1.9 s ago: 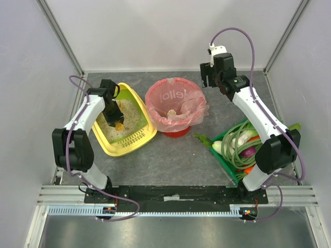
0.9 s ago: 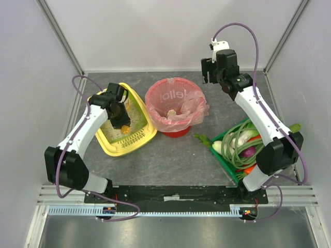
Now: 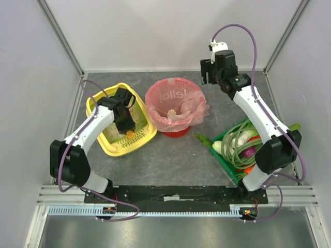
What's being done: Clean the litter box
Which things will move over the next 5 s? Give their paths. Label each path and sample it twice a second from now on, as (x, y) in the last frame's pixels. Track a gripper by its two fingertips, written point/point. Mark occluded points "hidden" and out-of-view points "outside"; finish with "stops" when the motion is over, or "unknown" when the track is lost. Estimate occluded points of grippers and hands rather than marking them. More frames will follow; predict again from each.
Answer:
orange slotted litter scoop: (126, 115) (126, 115) (127, 115) (126, 115) (126, 115) (126, 117) (124, 113) (126, 114) (127, 112) (132, 94) (146, 82)
robot's left gripper: (128, 133)/(133, 131) (128, 133)/(132, 131) (128, 133)/(133, 131) (128, 134)/(133, 132) (128, 135)/(133, 132) (128, 137)/(133, 135) (126, 134)/(131, 131) (128, 134)/(133, 132) (123, 134)/(128, 133) (123, 116)/(129, 116) (136, 105)/(142, 106)

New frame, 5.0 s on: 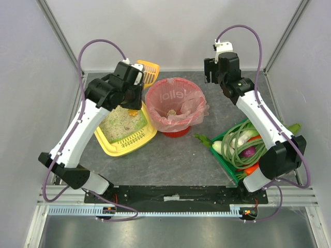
orange slotted litter scoop: (145, 81) (157, 88) (167, 92) (171, 93) (173, 93) (171, 92) (170, 91) (170, 95) (171, 103) (166, 103) (161, 104)
red bin with pink plastic liner: (176, 106) (176, 106) (176, 106) (176, 106) (176, 106) (179, 110) stops
robot's left gripper: (135, 105)/(141, 106) (146, 107)/(152, 110) (149, 109)/(154, 112) (149, 110)/(153, 114) (154, 112)/(159, 116) (149, 110)/(153, 114) (147, 105)/(151, 109) (140, 102)/(143, 107) (147, 116)/(149, 122) (142, 110)/(143, 116) (140, 109)/(140, 114)
robot's right gripper: (208, 73)/(224, 71) (213, 74)/(229, 71) (213, 75)/(229, 72) (213, 75)/(229, 73) (213, 75)/(230, 73) (215, 76)/(232, 74) (217, 76)/(235, 75) (220, 77)/(238, 74) (217, 89)/(234, 84) (218, 90)/(236, 85) (216, 92)/(234, 86)

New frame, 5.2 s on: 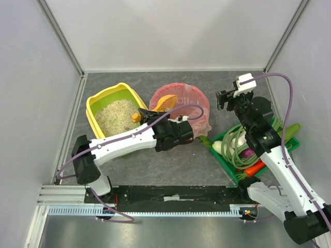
orange slotted litter scoop: (160, 106) (162, 106) (158, 104) (160, 93) (149, 97) (139, 101) (137, 103) (131, 99) (123, 105) (123, 113) (120, 123)
robot's left gripper: (140, 110)/(139, 115) (142, 108)/(141, 113) (135, 109)/(135, 114) (138, 100)/(139, 105) (143, 112)/(148, 116) (131, 125)/(136, 127) (131, 125)/(136, 125) (131, 122)/(136, 122) (124, 129)/(129, 128) (124, 135)/(129, 134) (122, 143)/(127, 141)
robot's right gripper: (216, 92)/(234, 86) (216, 92)/(233, 86) (216, 92)/(233, 87) (215, 93)/(232, 88) (213, 94)/(230, 89) (211, 98)/(227, 93) (206, 102)/(221, 98) (205, 102)/(219, 99) (206, 108)/(221, 106) (205, 100)/(220, 97) (209, 89)/(226, 86)

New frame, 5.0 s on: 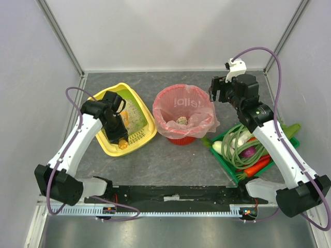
orange slotted litter scoop: (120, 123) (115, 116) (112, 118) (108, 126) (106, 124) (105, 122) (104, 120) (103, 117) (102, 117) (104, 118) (112, 117)
robot's left gripper: (122, 143)/(127, 141) (122, 133)/(126, 130) (126, 129)/(130, 125) (123, 140)/(127, 136) (122, 141)/(126, 137) (118, 136)/(122, 132) (117, 133)/(120, 129) (115, 130)/(119, 126) (113, 129)/(116, 126) (113, 131)/(118, 128) (118, 132)/(122, 130)
robot's right gripper: (209, 89)/(226, 86) (211, 89)/(228, 86) (214, 85)/(231, 83) (214, 84)/(231, 81) (214, 81)/(231, 77) (214, 81)/(231, 77) (214, 80)/(231, 76) (214, 78)/(231, 75) (214, 77)/(231, 73) stops

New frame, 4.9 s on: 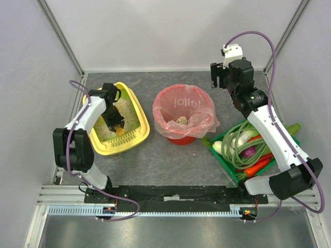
orange slotted litter scoop: (112, 116) (113, 117) (116, 120) (117, 122) (118, 122) (117, 120) (115, 116) (113, 113) (112, 112) (118, 104) (120, 100)
robot's left gripper: (118, 132)/(122, 129) (120, 135)/(124, 133) (120, 139)/(125, 137) (121, 140)/(125, 137) (121, 140)/(126, 138) (123, 140)/(127, 137) (121, 136)/(126, 133) (120, 135)/(124, 132) (113, 133)/(118, 131) (119, 128)/(124, 126) (119, 123)/(124, 121)
robot's right gripper: (214, 75)/(232, 71) (212, 75)/(230, 72) (212, 75)/(230, 71) (210, 72)/(228, 69) (210, 70)/(228, 67) (210, 69)/(227, 66) (208, 67)/(225, 66) (207, 66)/(224, 65) (212, 66)/(230, 66) (202, 88)/(217, 86) (198, 94)/(212, 90)

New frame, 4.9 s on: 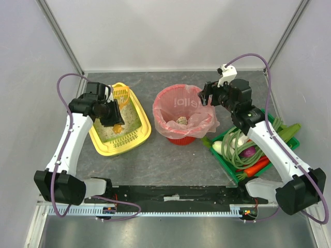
orange slotted litter scoop: (119, 101) (122, 91) (139, 86) (159, 80) (167, 86) (176, 85) (180, 87) (180, 91) (178, 99) (175, 77) (139, 74)
robot's left gripper: (119, 124)/(124, 123) (118, 115)/(123, 114) (129, 110)/(135, 111) (146, 103)/(152, 105) (147, 106)/(152, 110) (153, 96)/(156, 101) (156, 94)/(158, 99) (156, 92)/(156, 97) (155, 99)/(154, 103) (150, 86)/(151, 91) (126, 94)/(132, 96)
robot's right gripper: (199, 94)/(213, 90) (200, 98)/(214, 94) (200, 101)/(214, 96) (202, 101)/(217, 96) (206, 101)/(222, 97) (212, 101)/(228, 98) (215, 101)/(232, 98) (217, 101)/(233, 98) stops

